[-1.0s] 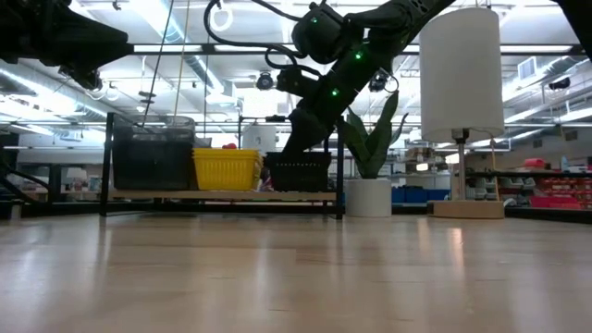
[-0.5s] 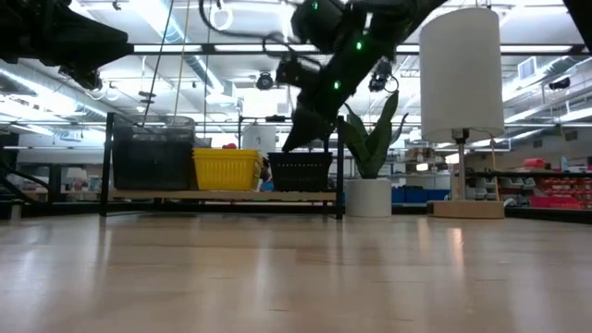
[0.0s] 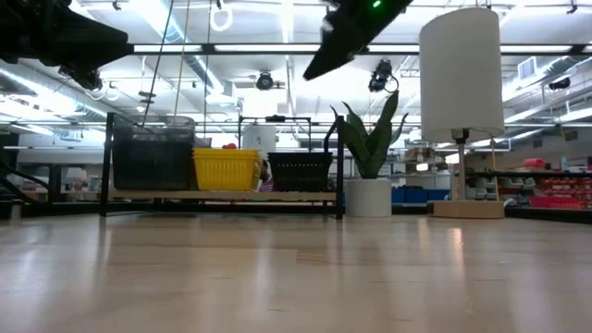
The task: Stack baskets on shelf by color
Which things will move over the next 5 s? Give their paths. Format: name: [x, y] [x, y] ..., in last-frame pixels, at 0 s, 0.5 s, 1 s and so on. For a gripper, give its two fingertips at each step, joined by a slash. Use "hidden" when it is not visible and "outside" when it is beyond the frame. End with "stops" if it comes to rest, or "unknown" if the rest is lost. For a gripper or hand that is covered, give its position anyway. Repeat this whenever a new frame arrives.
robot's right gripper: [304, 78]/[310, 77] [347, 60]/[350, 65] [395, 15]/[393, 29] outside/[434, 6] outside/[456, 10] outside/[469, 14] [473, 22]/[466, 31] [467, 35]/[461, 45] stops

